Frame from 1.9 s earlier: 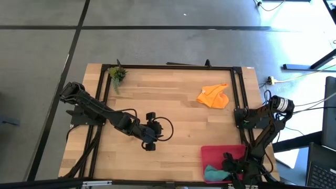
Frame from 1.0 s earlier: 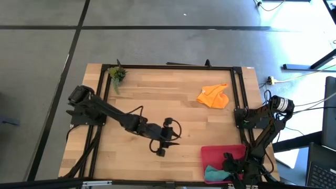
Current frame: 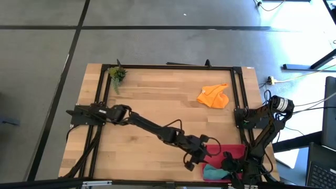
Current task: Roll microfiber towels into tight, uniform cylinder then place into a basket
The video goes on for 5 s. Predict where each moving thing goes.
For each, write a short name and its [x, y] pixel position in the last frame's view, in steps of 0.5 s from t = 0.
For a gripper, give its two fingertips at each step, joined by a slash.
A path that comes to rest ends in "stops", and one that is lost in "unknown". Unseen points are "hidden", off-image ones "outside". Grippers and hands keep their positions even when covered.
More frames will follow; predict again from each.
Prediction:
pink plastic basket: [224, 163] [224, 163] [224, 162] [224, 162] [223, 160] [221, 157] [220, 157] stops
rolled teal towel: [217, 173] [216, 172] [216, 172] [216, 171] [213, 168] [210, 164] [209, 163] stops
robot's left gripper: [210, 157]/[208, 162] [209, 150]/[207, 155] [207, 146]/[205, 151] [206, 148]/[204, 153] [209, 150]/[206, 155] [208, 150]/[206, 155] [207, 150]/[205, 155] [207, 148]/[205, 153] [199, 133]/[198, 138] [182, 129]/[182, 134] [171, 131]/[172, 136]
robot's right gripper: [221, 179]/[219, 171] [221, 178]/[219, 170] [221, 179]/[219, 171] [221, 178]/[219, 170] [219, 176]/[218, 168] [213, 170]/[212, 162] [213, 168]/[212, 160] [215, 168]/[213, 159] [208, 152]/[209, 143] [202, 142]/[203, 134] [194, 141]/[195, 133]

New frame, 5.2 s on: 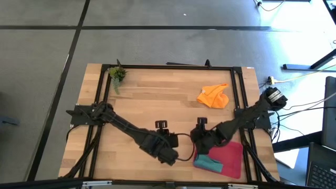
rolled teal towel: [208, 163] [208, 163] [209, 166] [210, 168] stops
robot's left gripper: [169, 134]/[169, 139] [167, 137]/[168, 142] [165, 138]/[165, 144] [162, 142]/[163, 148] [160, 140]/[161, 146] [158, 138]/[159, 143] [160, 134]/[161, 139] [161, 130]/[163, 135] stops
robot's right gripper: [193, 138]/[193, 130] [201, 126]/[202, 119] [201, 130]/[202, 123] [202, 140]/[201, 133] [207, 120]/[210, 113] [213, 107]/[217, 101] [217, 94]/[222, 89] [219, 96]/[224, 90] [224, 92]/[228, 86] stops

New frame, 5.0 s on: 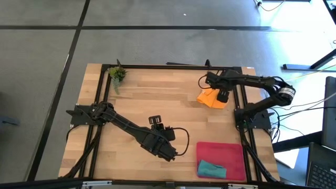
orange microfiber towel: [214, 96] [214, 96] [213, 95] [204, 91] [191, 92] [192, 93] [193, 95] [193, 96] [192, 96] [191, 95] [186, 92]
robot's left gripper: [162, 128]/[163, 133] [162, 128]/[163, 133] [160, 131]/[161, 136] [159, 130]/[162, 135] [166, 117]/[169, 121] [181, 117]/[182, 121] [192, 109]/[193, 113] [200, 106]/[200, 110] [201, 101]/[202, 105] [199, 96]/[201, 101] [194, 90]/[196, 94]
robot's right gripper: [226, 91]/[228, 84] [225, 86]/[225, 85] [218, 77]/[218, 77] [203, 75]/[203, 75] [200, 81]/[200, 81] [199, 82]/[200, 81] [198, 85]/[199, 84] [198, 85]/[198, 85] [198, 85]/[198, 85] [197, 84]/[197, 84] [192, 81]/[192, 81]

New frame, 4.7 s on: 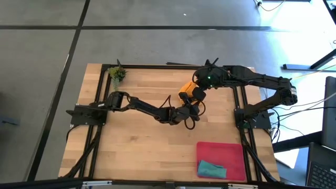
orange microfiber towel: [190, 94] [183, 90] [183, 92] [183, 91] [183, 92] [184, 92] [188, 95] [192, 96] [187, 94] [181, 90] [180, 83]
robot's left gripper: [199, 96]/[201, 100] [191, 88]/[194, 91] [189, 90]/[191, 93] [188, 88]/[191, 91] [187, 89]/[190, 92] [188, 90]/[188, 90] [187, 97]/[187, 97] [187, 105]/[187, 105] [187, 108]/[187, 108] stops
robot's right gripper: [195, 83]/[195, 83] [192, 81]/[192, 81] [192, 81]/[192, 81] [192, 81]/[192, 81] [192, 81]/[192, 81] [192, 81]/[192, 81] [195, 83]/[195, 83] [199, 85]/[199, 85] [193, 85]/[193, 85] [186, 74]/[186, 73] [183, 69]/[183, 69]

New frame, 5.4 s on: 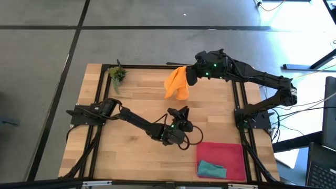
orange microfiber towel: [177, 83] [178, 83] [178, 82] [179, 83] [182, 89] [185, 93] [186, 93] [189, 90] [190, 87] [174, 84] [169, 92]
robot's left gripper: [187, 106]/[189, 108] [187, 92]/[188, 94] [181, 84]/[182, 86] [180, 81]/[180, 82] [180, 85]/[180, 85] [177, 87]/[177, 87] [172, 80]/[172, 80] [167, 64]/[167, 64] [163, 63]/[163, 63] [152, 71]/[152, 71] [147, 90]/[147, 90]
robot's right gripper: [183, 68]/[183, 68] [183, 70]/[183, 70] [183, 70]/[184, 70] [184, 70]/[184, 70] [187, 76]/[187, 76] [195, 80]/[195, 80] [199, 85]/[199, 85] [198, 75]/[198, 75] [193, 68]/[193, 68] [176, 67]/[176, 67] [179, 91]/[179, 91]

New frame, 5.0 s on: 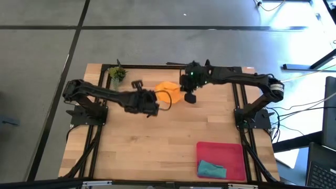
robot's left gripper: [147, 90]/[147, 90] [148, 104]/[148, 104] [148, 104]/[148, 104] [147, 103]/[147, 104] [147, 103]/[147, 104] [147, 103]/[147, 103] [147, 100]/[147, 100] stops
robot's right gripper: [179, 91]/[179, 91] [181, 101]/[181, 101] [183, 92]/[184, 89] [187, 84]/[190, 81] [187, 86]/[190, 84] [195, 94]/[198, 92] [188, 107]/[189, 103] [184, 113]/[183, 108] stops

